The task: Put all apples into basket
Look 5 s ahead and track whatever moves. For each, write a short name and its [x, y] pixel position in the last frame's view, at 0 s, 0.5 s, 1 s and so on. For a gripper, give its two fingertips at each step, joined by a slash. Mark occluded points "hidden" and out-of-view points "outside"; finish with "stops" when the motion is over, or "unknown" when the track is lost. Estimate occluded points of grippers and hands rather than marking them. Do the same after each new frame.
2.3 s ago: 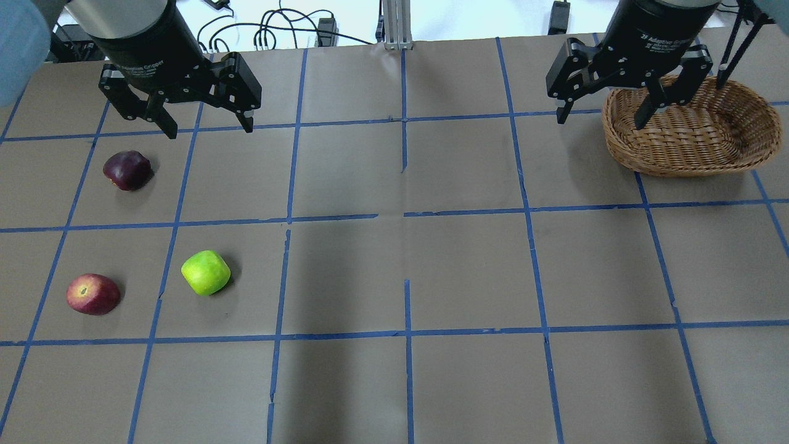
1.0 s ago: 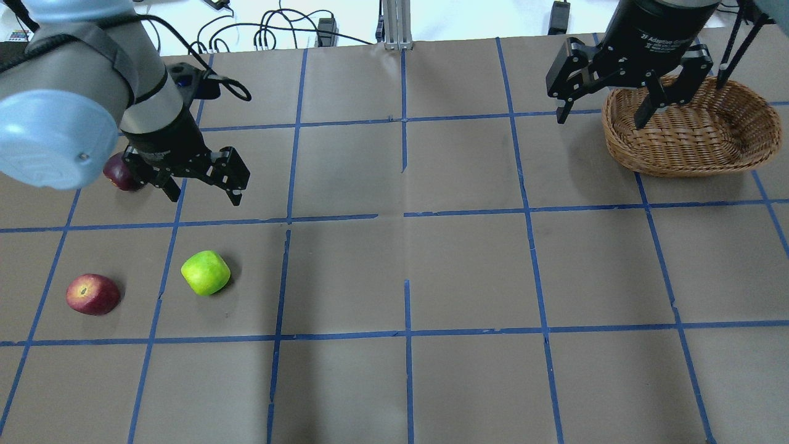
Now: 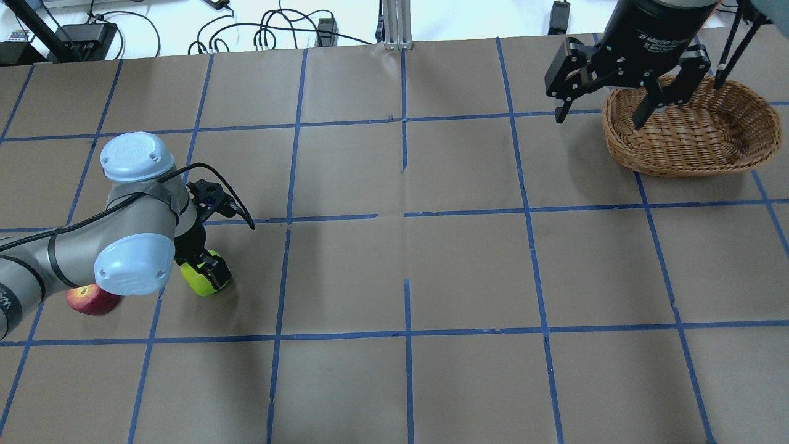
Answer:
green apple: [206, 273] [209, 269] [237, 242] [334, 226] [406, 213] [405, 211] [395, 211] [397, 211] stops
robot's left gripper: [185, 262]/[220, 284] [194, 261]/[224, 281] [224, 239]/[261, 245] [329, 219]/[367, 213] [391, 218]/[427, 206] [369, 209]/[410, 193] [277, 182]/[322, 162] [152, 203]/[203, 195] [84, 230]/[130, 230] [67, 260]/[110, 264] [69, 281]/[110, 285]
robot's right gripper: [561, 118]/[632, 123] [561, 118]/[632, 123] [561, 118]/[633, 123] [560, 121]/[631, 125] [547, 124]/[611, 128] [529, 120]/[587, 125] [477, 127]/[528, 133] [409, 152]/[455, 158] [378, 176]/[421, 182] [377, 196]/[420, 203] [382, 209]/[422, 216]

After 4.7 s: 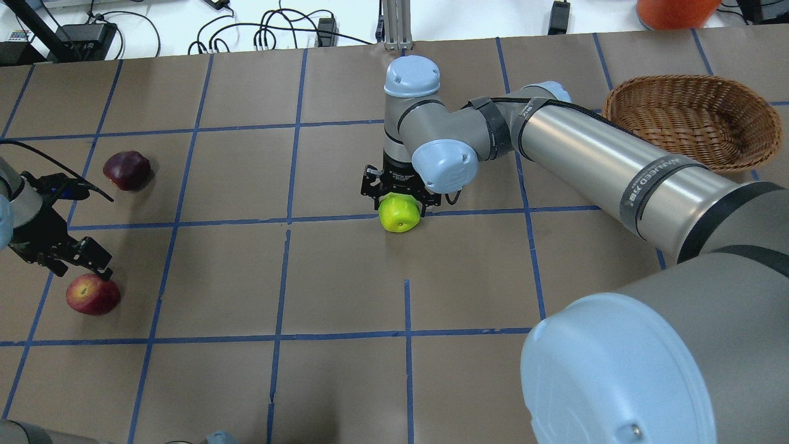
green apple: [399, 212] [402, 201] [472, 128] [634, 98] [725, 100] [731, 113] [701, 102] [698, 102] [694, 102] hidden [693, 102]
red apple: [92, 294] [92, 294] [94, 295] [121, 259] [216, 220] [334, 206] [393, 212] stops
robot's left gripper: [67, 272]/[108, 276] [74, 286]/[114, 289] [83, 290]/[119, 293] [103, 265]/[137, 266] [204, 221]/[239, 213] [322, 208]/[356, 195] [375, 215]/[407, 199] [371, 209]/[409, 188] [308, 170]/[349, 151] [197, 139]/[241, 133] [125, 135]/[163, 142]
robot's right gripper: [381, 207]/[422, 213] [383, 203]/[422, 209] [450, 127]/[492, 136] [609, 95]/[657, 93] [700, 103]/[747, 94] [710, 117]/[756, 108] [712, 108]/[761, 97] [639, 88]/[687, 79] [534, 105]/[581, 103] [425, 146]/[472, 148] [372, 183]/[416, 188]

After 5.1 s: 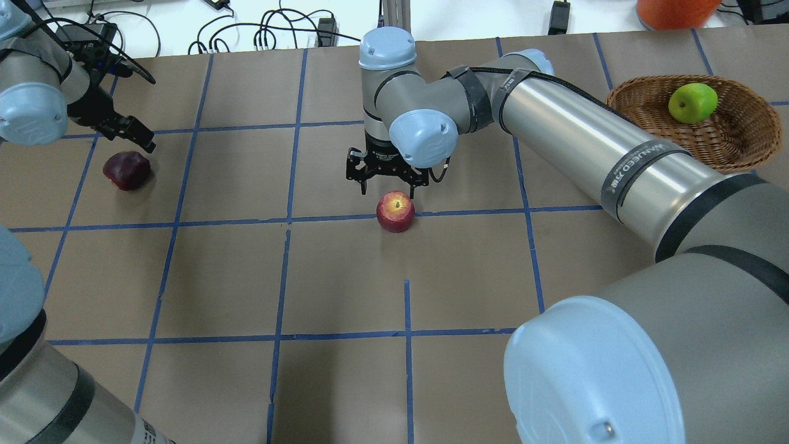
red apple: [396, 211] [396, 205] [396, 199] [482, 142] [613, 102] [707, 102] [727, 121] [716, 138] [716, 138] [716, 138] hidden
dark purple-red apple: [127, 170] [129, 171] [130, 172] [167, 163] [260, 173] [357, 199] [397, 216] stops
robot's left gripper: [116, 137]/[152, 148] [112, 160]/[141, 176] [121, 175]/[147, 188] [146, 170]/[174, 175] [245, 175]/[278, 171] [356, 211]/[390, 207] [388, 222]/[428, 215] [378, 206]/[424, 196] [301, 190]/[357, 178] [217, 186]/[279, 180] [190, 178]/[255, 176]
robot's right gripper: [369, 192]/[412, 196] [375, 216]/[417, 220] [377, 209]/[415, 212] [442, 139]/[480, 143] [612, 95]/[657, 94] [697, 104]/[739, 99] [715, 121]/[754, 116] [715, 119]/[763, 113] [612, 98]/[660, 92] [466, 132]/[514, 129] [397, 184]/[442, 183]

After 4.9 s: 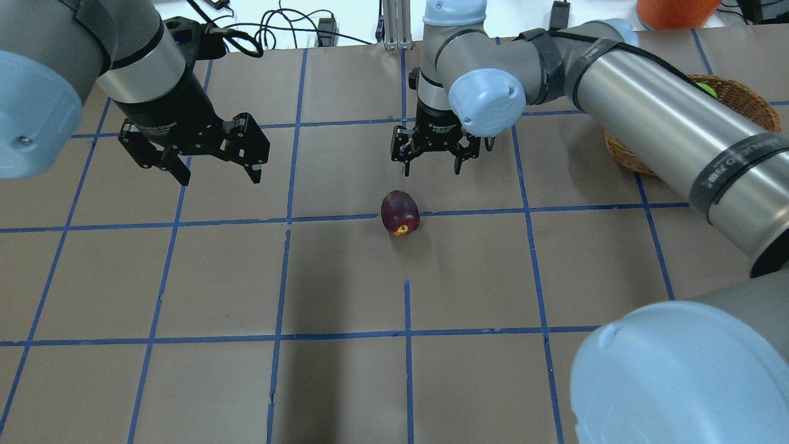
dark purple-red apple: [401, 213] [401, 213] [475, 187] [562, 156] [648, 126] [668, 124] [666, 122] [661, 120] [657, 118] [657, 118] hidden
robot's right gripper: [411, 172]/[457, 171] [378, 205]/[421, 205] [386, 208]/[418, 207] [459, 154]/[496, 157] [621, 124]/[663, 123] [651, 120]/[688, 118] [646, 112]/[694, 109] [637, 95]/[692, 92] [558, 133]/[622, 134] [551, 169]/[619, 172] [573, 167]/[643, 170]

